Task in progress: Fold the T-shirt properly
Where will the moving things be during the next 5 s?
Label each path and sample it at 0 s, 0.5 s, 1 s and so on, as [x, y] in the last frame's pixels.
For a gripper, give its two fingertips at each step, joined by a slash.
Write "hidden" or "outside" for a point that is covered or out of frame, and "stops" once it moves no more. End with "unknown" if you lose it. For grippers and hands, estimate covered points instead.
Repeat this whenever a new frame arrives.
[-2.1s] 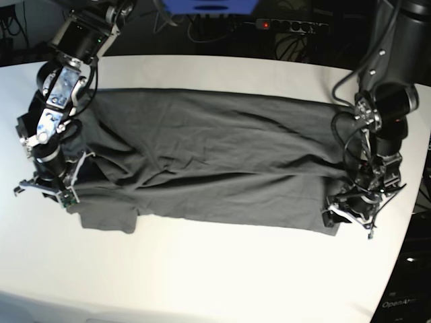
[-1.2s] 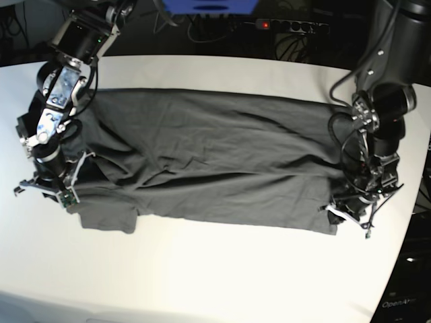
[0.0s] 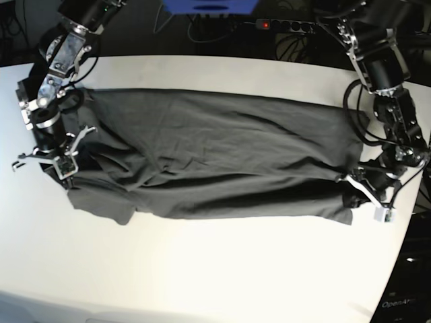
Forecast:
dark grey T-shirt: [206, 156] [200, 145] [201, 137] stops
robot's left gripper: [345, 204]/[342, 204] [350, 195]/[347, 194] [359, 182]/[356, 181] [371, 180]/[368, 179] [347, 207]/[344, 206] [342, 218]/[339, 218] [353, 211]/[335, 206] [353, 203]/[334, 202] [342, 203]/[323, 202] [344, 206]/[324, 203] [339, 205]/[319, 203]
robot's right gripper: [66, 186]/[63, 187] [41, 183]/[38, 184] [39, 155]/[37, 156] [40, 141]/[38, 141] stops

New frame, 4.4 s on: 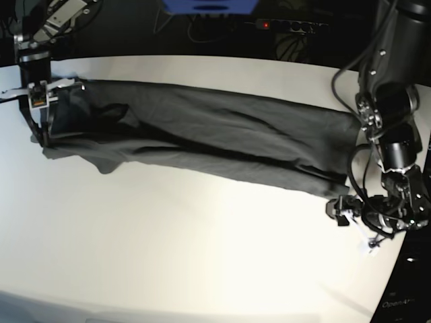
dark grey T-shirt: [201, 135] [201, 135] [201, 135] [201, 135] [199, 133] [196, 128] [194, 125] stops
robot's left gripper: [347, 209]/[328, 208] [340, 205]/[320, 202] [337, 201]/[319, 199] [329, 200]/[327, 200] [333, 183]/[331, 182] [358, 174]/[356, 174] [356, 176]/[354, 176] [365, 192]/[354, 192] [336, 197]/[324, 198] stops
robot's right gripper: [40, 144]/[38, 144] [40, 144]/[38, 144] [40, 144]/[38, 144] [40, 143]/[38, 144] [40, 143]/[37, 143] [38, 142]/[35, 142] [30, 141]/[28, 142] stops

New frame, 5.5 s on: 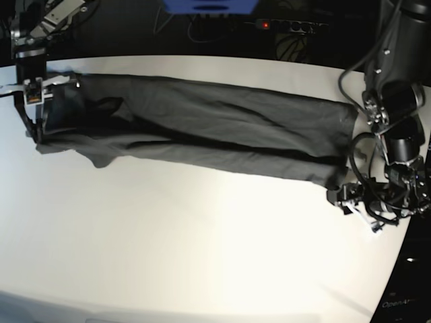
dark grey T-shirt: [194, 125] [194, 125] [194, 125] [194, 125] [193, 125] [192, 125] [191, 124] [185, 121] [174, 117] stops
robot's left gripper: [340, 194]/[328, 196] [328, 192]/[315, 192] [322, 191]/[320, 191] [327, 187]/[325, 187] [327, 165]/[325, 165] [337, 157]/[336, 158] [342, 145]/[341, 145] [356, 145]/[355, 145] [355, 144]/[354, 144] stops
robot's right gripper: [34, 140]/[31, 140] [34, 139]/[31, 140] [34, 140]/[31, 140] [34, 140]/[31, 140] [34, 140]/[32, 140] [38, 135]/[35, 136] [35, 132]/[32, 132] [21, 126]/[19, 127] [25, 103]/[23, 103] [33, 92]/[30, 92] [47, 95]/[28, 91]

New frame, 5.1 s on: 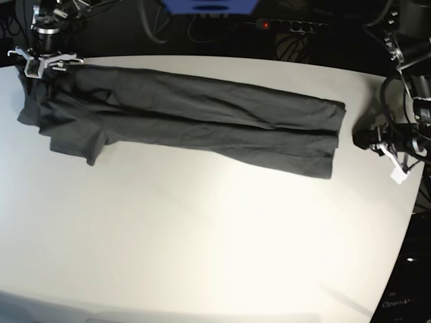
dark grey T-shirt: [172, 116] [172, 116] [173, 117] [174, 119] [175, 122] [177, 123] [178, 123] stops
robot's left gripper: [356, 141]/[355, 141] [362, 175]/[360, 176] [291, 154]/[289, 153] [295, 154]/[294, 153] [296, 156]/[295, 155] [301, 157]/[300, 156] [301, 157]/[300, 156] [299, 157]/[298, 156] [298, 157]/[297, 157] stops
robot's right gripper: [47, 95]/[28, 91] [46, 95]/[27, 92] [46, 95]/[27, 92] [42, 106]/[23, 103] outside [22, 155]/[3, 149] [41, 200]/[23, 196] [21, 162]/[2, 161] [44, 151]/[26, 149] [54, 167]/[36, 163] [65, 162]/[47, 158]

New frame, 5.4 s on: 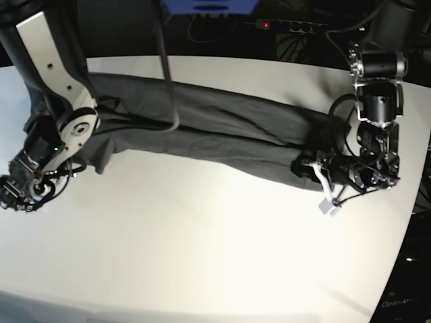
robot's right gripper: [69, 158]/[51, 154] [77, 158]/[60, 155] [74, 159]/[69, 158] [59, 160]/[57, 160] [50, 143]/[48, 144] [64, 112]/[62, 112] [33, 185]/[30, 186] [59, 185]/[58, 185] [55, 161]/[52, 161] [62, 154]/[45, 153] [67, 146]/[51, 144]

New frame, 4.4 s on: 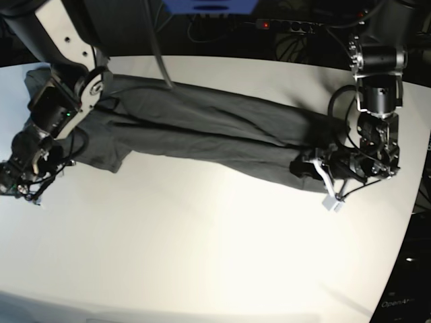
dark grey T-shirt: [180, 127] [180, 127] [180, 127] [180, 127] [180, 127] [181, 126] [183, 125] [184, 124] [184, 124] [185, 131] [185, 139]
robot's right gripper: [62, 156]/[46, 155] [67, 146]/[51, 144] [84, 137]/[61, 135] [73, 137]/[71, 137] [74, 143]/[73, 143] [61, 136]/[59, 137] [71, 112]/[69, 113] [85, 75]/[83, 75] [99, 77]/[66, 90] [77, 106]/[45, 113] [75, 111]/[47, 117]

